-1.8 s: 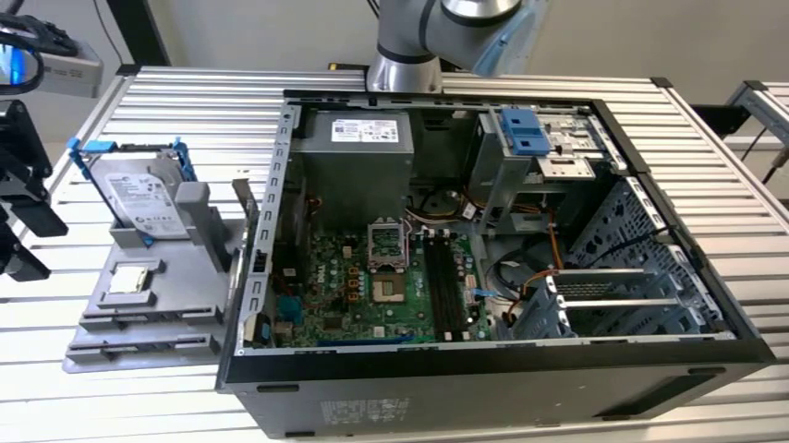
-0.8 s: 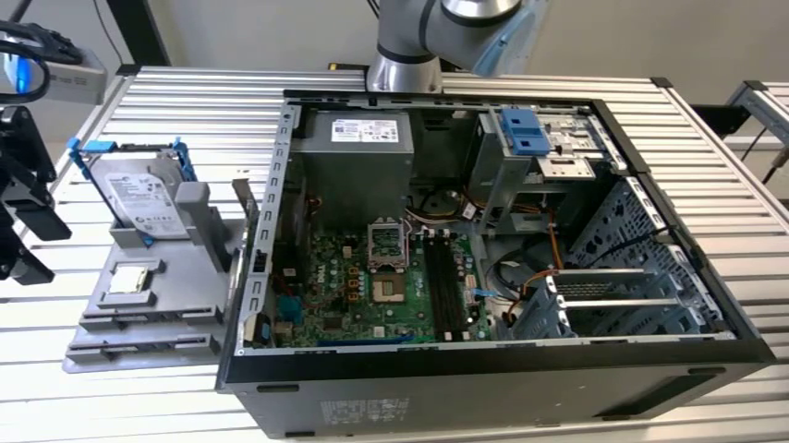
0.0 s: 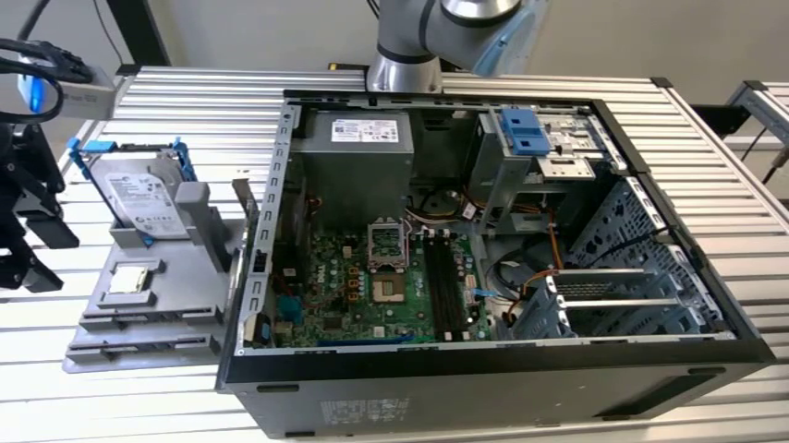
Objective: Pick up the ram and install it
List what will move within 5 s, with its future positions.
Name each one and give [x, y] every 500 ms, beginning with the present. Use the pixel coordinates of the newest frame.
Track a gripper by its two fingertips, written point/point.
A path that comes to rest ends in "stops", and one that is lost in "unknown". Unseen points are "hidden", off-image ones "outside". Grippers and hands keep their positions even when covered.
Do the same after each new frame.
gripper: [57, 220]/[17, 313] [62, 225]/[24, 317] [67, 231]/[31, 322] [73, 237]/[39, 327] [79, 243]/[45, 332] [84, 247]/[52, 335] [85, 248]/[52, 336] [85, 248]/[53, 336] [87, 250]/[55, 338] [91, 256]/[60, 342] [94, 260]/[64, 346]

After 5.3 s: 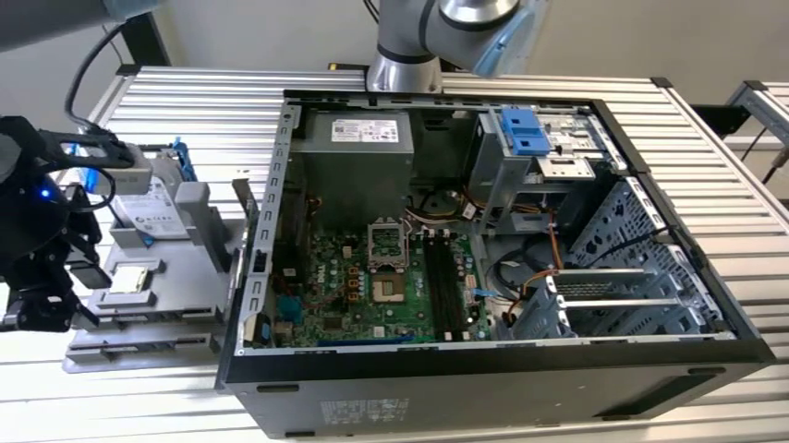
gripper: [95, 263]/[65, 348] [99, 270]/[68, 355] [100, 281]/[67, 368] [103, 288]/[71, 374] [108, 292]/[78, 378] [115, 296]/[86, 381] [122, 300]/[95, 383] [125, 303]/[99, 385] [128, 305]/[102, 386] [132, 303]/[107, 383] [133, 303]/[109, 383]

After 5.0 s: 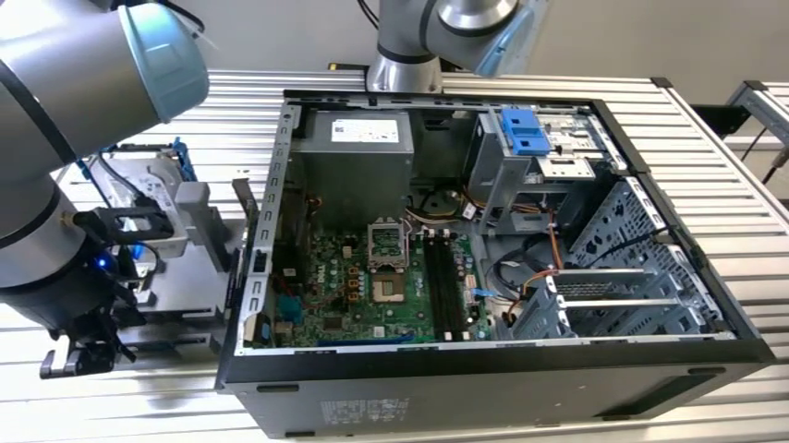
RAM stick: [141, 346] [141, 346] [141, 346] [141, 346] [141, 346] [141, 346] [141, 345] [141, 343] [136, 341] [132, 338] [128, 336]
gripper: [133, 303]/[109, 383] [132, 305]/[107, 384] [131, 307]/[106, 387] [131, 308]/[107, 387] [131, 308]/[107, 387] [130, 308]/[107, 387] [125, 349]/[125, 349] [125, 349]/[125, 349] [125, 349]/[125, 349] [121, 347]/[121, 347] [114, 341]/[114, 341]

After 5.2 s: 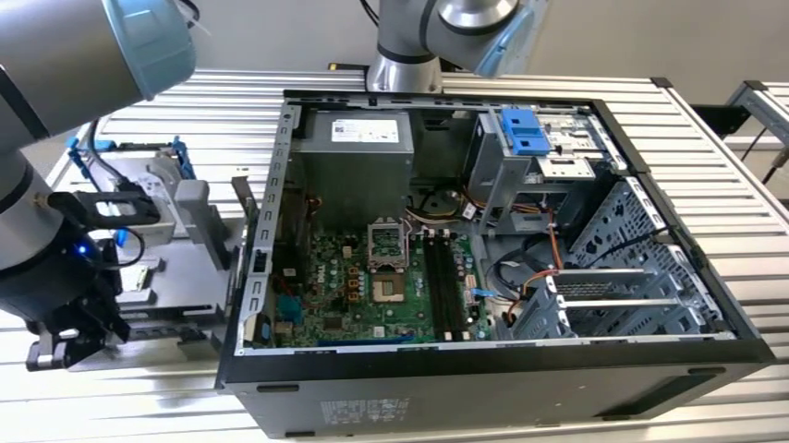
RAM stick: [126, 335] [118, 327] [111, 319] [107, 312] [106, 310] [102, 305] [92, 296] [80, 284] [64, 268] [48, 251] [31, 234]
gripper: [113, 340]/[113, 340] [107, 335]/[107, 335] [95, 325]/[95, 325] [83, 316]/[83, 316] [83, 316]/[83, 316] [79, 312]/[79, 312] [69, 305]/[69, 305] [55, 293]/[55, 293] [38, 280]/[38, 280] [18, 264]/[18, 264] outside

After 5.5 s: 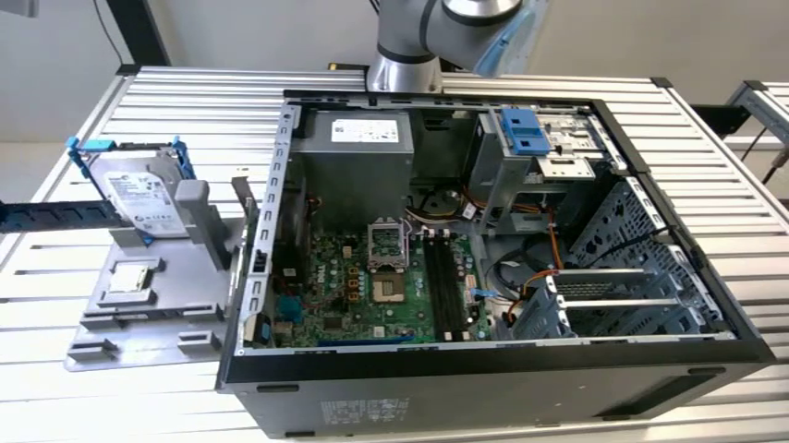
RAM stick: [15, 217] [17, 217] [39, 216] [73, 215] [109, 215] [142, 215] [175, 214] [207, 213] [240, 213] [274, 212] [306, 210]
gripper: outside outside outside [36, 224]/[36, 224] [73, 223]/[73, 223] [110, 222]/[110, 222] [145, 221]/[145, 221] [180, 220]/[180, 220] [215, 219]/[215, 219] [248, 218]/[248, 218] [282, 217]/[282, 217]

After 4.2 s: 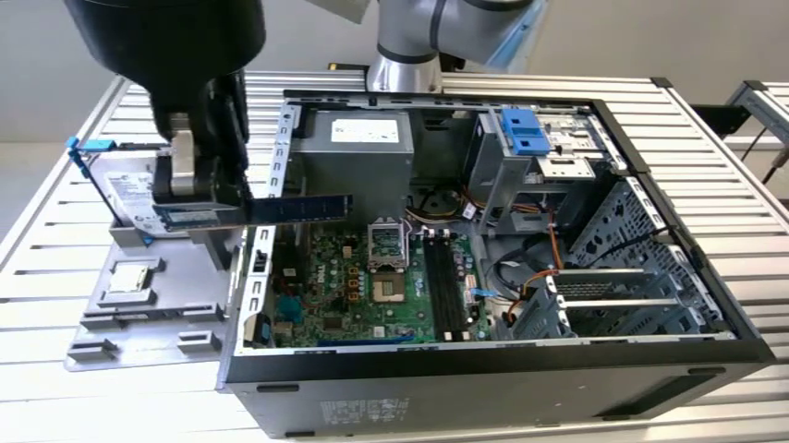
RAM stick: [253, 213] [287, 211] [319, 210] [350, 210] [382, 209] [413, 208] [444, 207] [476, 207] [483, 199] [490, 192] [496, 186]
gripper: [228, 219]/[228, 219] [262, 218]/[262, 218] [295, 217]/[295, 217] [328, 216]/[328, 216] [360, 215]/[360, 215] [392, 215]/[392, 215] [423, 214]/[423, 214] [454, 213]/[454, 213] [481, 212]/[481, 212] [482, 211]/[482, 211] [476, 193]/[476, 193]

